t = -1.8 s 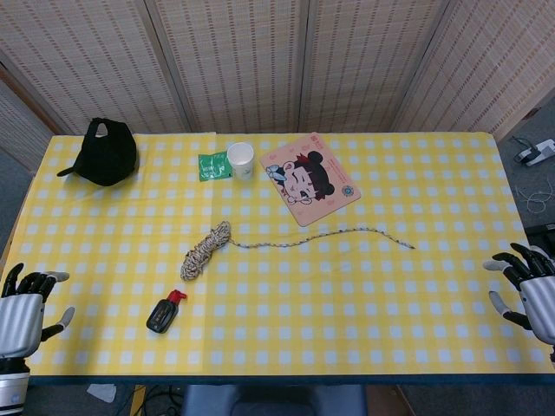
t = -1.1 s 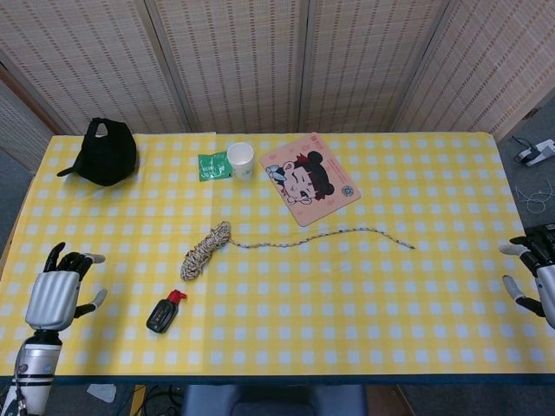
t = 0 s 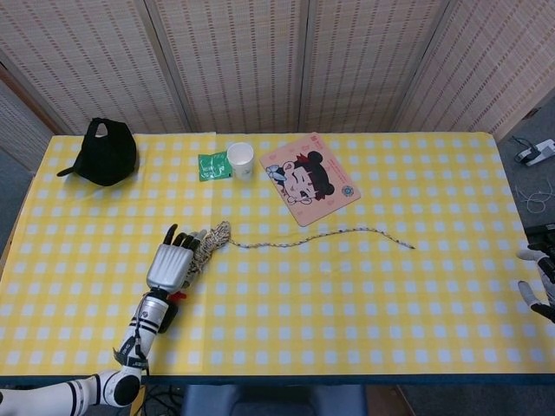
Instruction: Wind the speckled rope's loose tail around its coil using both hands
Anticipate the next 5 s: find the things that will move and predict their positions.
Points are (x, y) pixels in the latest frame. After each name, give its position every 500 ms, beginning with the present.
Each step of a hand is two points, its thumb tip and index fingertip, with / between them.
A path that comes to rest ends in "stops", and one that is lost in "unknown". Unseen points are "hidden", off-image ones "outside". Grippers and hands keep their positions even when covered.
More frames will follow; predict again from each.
speckled rope: (224, 245) (227, 247) (228, 248) (228, 248) (226, 247) (225, 246) (225, 245) (228, 245) (232, 252) (233, 258) (233, 261)
left robot hand: (196, 270)/(206, 231) (184, 261)/(191, 220) (187, 263)/(192, 229) (193, 265)/(195, 234) (194, 262)/(194, 232) (193, 260)/(194, 231) (192, 257)/(194, 229) (195, 258)/(197, 231) (200, 267)/(202, 241) (203, 275)/(205, 248) (204, 279)/(206, 251)
right robot hand: (520, 282)/(517, 254) (520, 282)/(517, 255) (524, 284)/(520, 257) (527, 286)/(524, 258) (529, 287)/(526, 259) (531, 287)/(528, 259) (530, 287)/(528, 259) (502, 279)/(497, 258) (447, 260)/(440, 244) (391, 243)/(383, 230) (359, 239)/(349, 226)

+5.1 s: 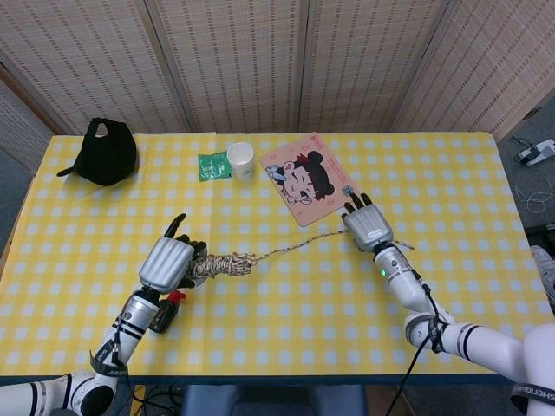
speckled rope: (233, 262) (235, 264) (233, 265) (232, 266) (232, 265) (231, 263) (220, 248) (212, 228) (214, 223) (228, 235) (255, 254)
left robot hand: (204, 279)/(206, 251) (206, 281)/(207, 253) (204, 282)/(206, 254) (203, 283)/(205, 255) (203, 283)/(205, 255) (202, 281)/(203, 253) (193, 265)/(191, 237) (192, 247)/(188, 220) (200, 243)/(192, 218) (217, 253)/(210, 228) (242, 270)/(238, 244)
right robot hand: (356, 240)/(345, 226) (346, 237)/(336, 224) (341, 236)/(332, 224) (341, 235)/(333, 225) (341, 235)/(335, 227) (342, 235)/(336, 228) (344, 232)/(338, 224) (313, 249)/(306, 240) (278, 251)/(271, 242) (256, 242)/(249, 232) (260, 226)/(254, 217)

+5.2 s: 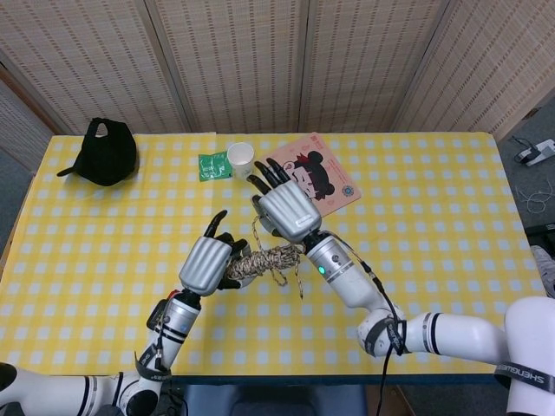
speckled rope: (266, 261) (270, 254) (251, 232) (236, 212) (220, 199) (211, 198) (216, 202) stops
left robot hand: (252, 277)/(249, 250) (252, 274)/(247, 243) (238, 255)/(230, 222) (228, 236)/(216, 207) (211, 221)/(199, 195) (202, 218)/(190, 194) (206, 223)/(196, 198) (209, 220)/(197, 193) stops
right robot hand: (261, 220)/(256, 211) (290, 207)/(287, 198) (305, 219)/(303, 210) (294, 234)/(289, 226) (284, 240)/(279, 231) (270, 238)/(265, 229) (265, 235)/(260, 228) (269, 239)/(263, 231) (257, 250)/(248, 242) (257, 259)/(247, 251) (258, 255)/(249, 247)

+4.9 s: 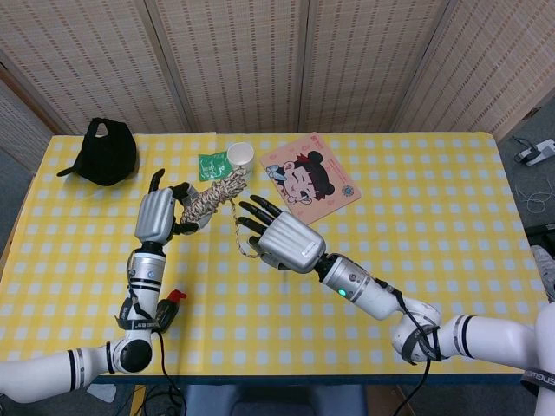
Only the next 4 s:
speckled rope: (216, 198) (225, 215) (238, 235) (249, 245) (252, 253) (255, 255) (255, 254) (250, 242) (238, 227)
left robot hand: (209, 218)/(197, 192) (220, 231)/(211, 208) (231, 251)/(224, 225) (236, 262)/(232, 234) (239, 270)/(236, 242) (242, 273)/(238, 244) (242, 273)/(238, 243) (239, 262)/(232, 231) (227, 249)/(219, 219)
right robot hand: (261, 257)/(252, 248) (247, 249)/(239, 239) (244, 234)/(237, 223) (254, 220)/(249, 209) (260, 217)/(257, 206) (266, 217)/(263, 207) (271, 220)/(267, 210) (269, 225)/(265, 215) (284, 232)/(259, 176)

